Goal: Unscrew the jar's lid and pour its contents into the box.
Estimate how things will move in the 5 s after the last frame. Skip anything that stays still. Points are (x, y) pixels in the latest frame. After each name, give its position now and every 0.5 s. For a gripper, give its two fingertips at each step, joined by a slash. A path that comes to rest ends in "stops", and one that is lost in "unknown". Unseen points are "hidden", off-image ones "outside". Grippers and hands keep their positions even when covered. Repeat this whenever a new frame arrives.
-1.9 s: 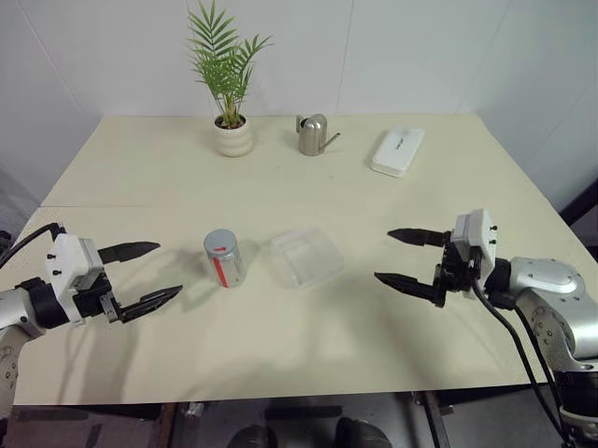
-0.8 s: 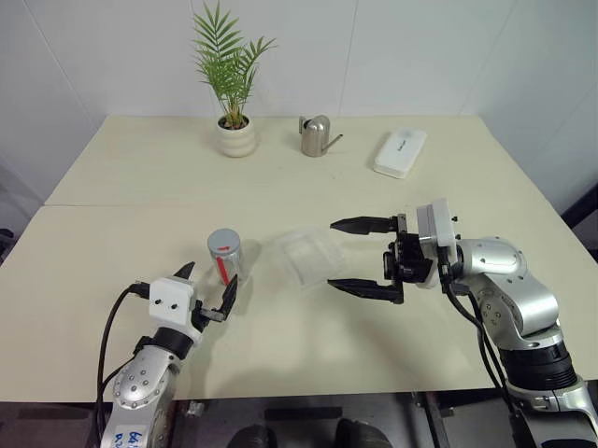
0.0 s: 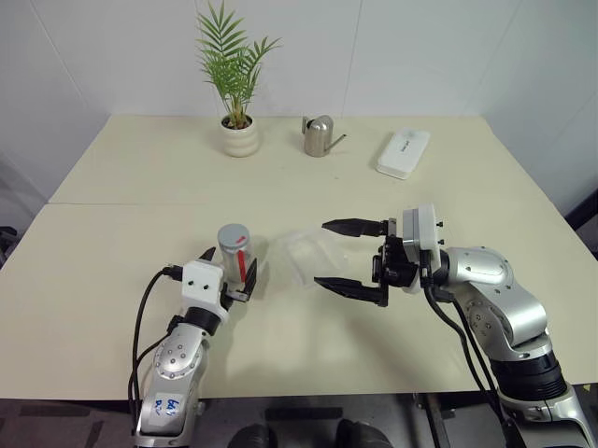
silver jar with red stripe: (236, 256) (234, 255) (231, 254) (224, 253) (200, 260) (195, 265) (194, 269) (192, 268) (193, 267) (209, 251) (253, 246)
gray lid with red arrow: (234, 237) (231, 237) (228, 236) (220, 236) (194, 244) (188, 249) (187, 254) (185, 253) (187, 252) (202, 235) (250, 226)
left gripper: (216, 246)/(256, 259) (214, 246)/(253, 254) (212, 246)/(251, 250) (207, 245)/(244, 246) (189, 249)/(221, 262) (186, 253)/(217, 269) (184, 253)/(223, 271) (183, 251)/(228, 266) (185, 246)/(232, 259) (205, 232)/(239, 243) (270, 230)/(282, 251)
right gripper: (321, 225)/(313, 278) (318, 226)/(311, 279) (315, 226)/(308, 280) (313, 228)/(306, 281) (315, 232)/(307, 283) (326, 232)/(318, 282) (327, 232)/(319, 283) (325, 234)/(317, 284) (323, 233)/(315, 285) (320, 214)/(308, 262) (278, 196)/(259, 239)

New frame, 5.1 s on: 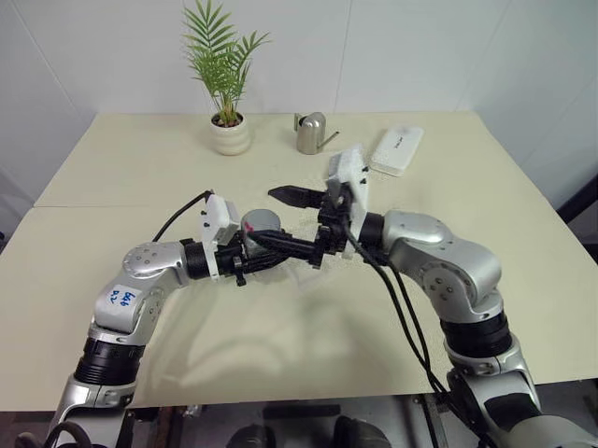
silver jar with red stripe: (263, 245) (272, 255) (280, 259) (291, 266) (256, 247) (262, 251) stops
gray lid with red arrow: (261, 225) (270, 231) (278, 238) (290, 246) (252, 226) (260, 230) stops
left gripper: (285, 231)/(292, 254) (294, 237)/(303, 261) (304, 243)/(311, 270) (316, 252)/(323, 283) (285, 231)/(291, 256) (291, 236)/(297, 260) (289, 234)/(295, 258) (288, 238)/(294, 262) (291, 236)/(296, 261) stops
right gripper: (267, 192)/(247, 234) (262, 208)/(245, 244) (259, 220)/(257, 253) (261, 231)/(275, 272) (276, 191)/(276, 243) (245, 201)/(234, 247) (266, 193)/(257, 239) (303, 183)/(295, 226) (252, 195)/(242, 240) (268, 191)/(256, 233) (327, 168)/(316, 205)

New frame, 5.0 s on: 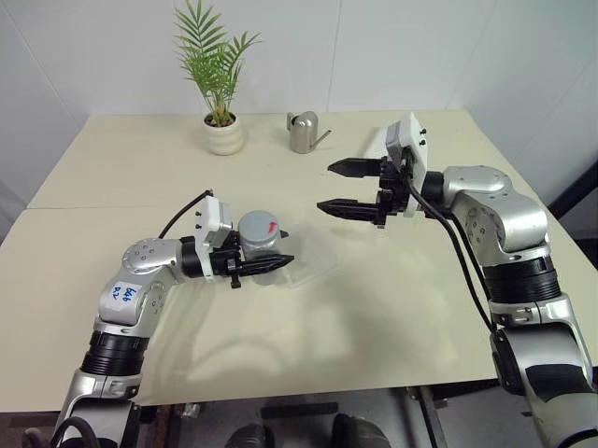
right gripper: (327, 168)/(316, 205) (245, 200)/(234, 245) (253, 194)/(245, 239) (322, 183)/(313, 218) (252, 197)/(243, 241) (249, 195)/(238, 238) (262, 201)/(253, 243) (273, 200)/(264, 241) (286, 196)/(278, 236) (266, 189)/(259, 231) (249, 202)/(241, 245)

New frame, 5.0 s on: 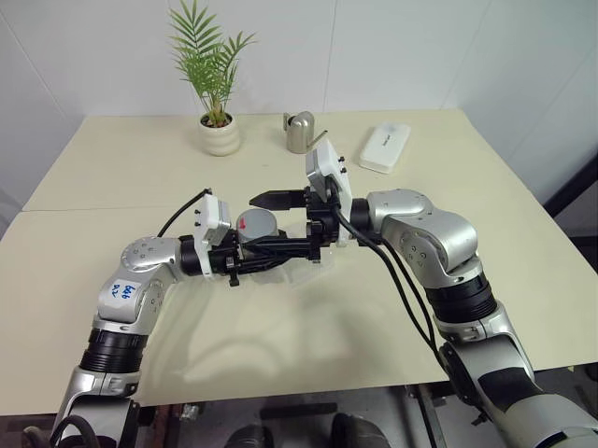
silver jar with red stripe: (260, 247) (260, 248) (251, 244) (241, 239) (253, 227) (268, 197) (292, 177) (303, 191) (291, 179) (242, 195) (258, 194)
gray lid with red arrow: (257, 225) (257, 225) (331, 235) (425, 249) (430, 257) (437, 261) (435, 260) (435, 260) (433, 260) stops
left gripper: (287, 232)/(292, 255) (287, 233)/(293, 256) (278, 227)/(285, 249) (267, 222)/(275, 243) (272, 212)/(281, 232) (281, 190)/(292, 201) (310, 182)/(320, 170) (320, 196)/(331, 189) (307, 181)/(316, 167) (242, 184)/(263, 197) (264, 186)/(283, 192)
right gripper: (249, 202)/(241, 245) (249, 205)/(243, 236) (329, 219)/(316, 239) (431, 238)/(410, 247) (397, 237)/(383, 265) (378, 233)/(364, 270) (385, 226)/(364, 258) (382, 224)/(361, 253) (380, 225)/(359, 254) (377, 227)/(357, 257) (375, 226)/(354, 256)

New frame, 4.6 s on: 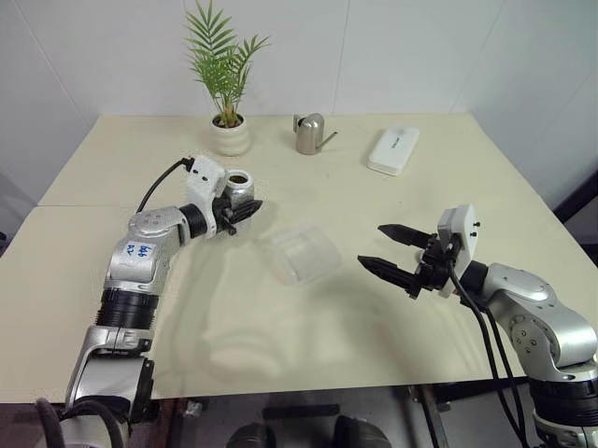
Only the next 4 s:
silver jar with red stripe: (239, 201) (263, 193) (286, 184) (283, 179) (218, 177) (138, 203) (110, 235) (107, 239) (100, 242)
left gripper: (241, 188)/(263, 202) (270, 186)/(288, 190) (299, 184)/(312, 177) (298, 180)/(308, 165) (220, 175)/(237, 162) (125, 198)/(160, 199) (101, 230)/(146, 229) (82, 266)/(129, 280) (174, 250)/(197, 289)
right gripper: (377, 227)/(357, 257) (374, 226)/(354, 256) (371, 226)/(351, 254) (371, 226)/(350, 255) (371, 228)/(353, 260) (372, 228)/(358, 264) (373, 227)/(358, 262) (368, 233)/(355, 271) (399, 229)/(385, 266)

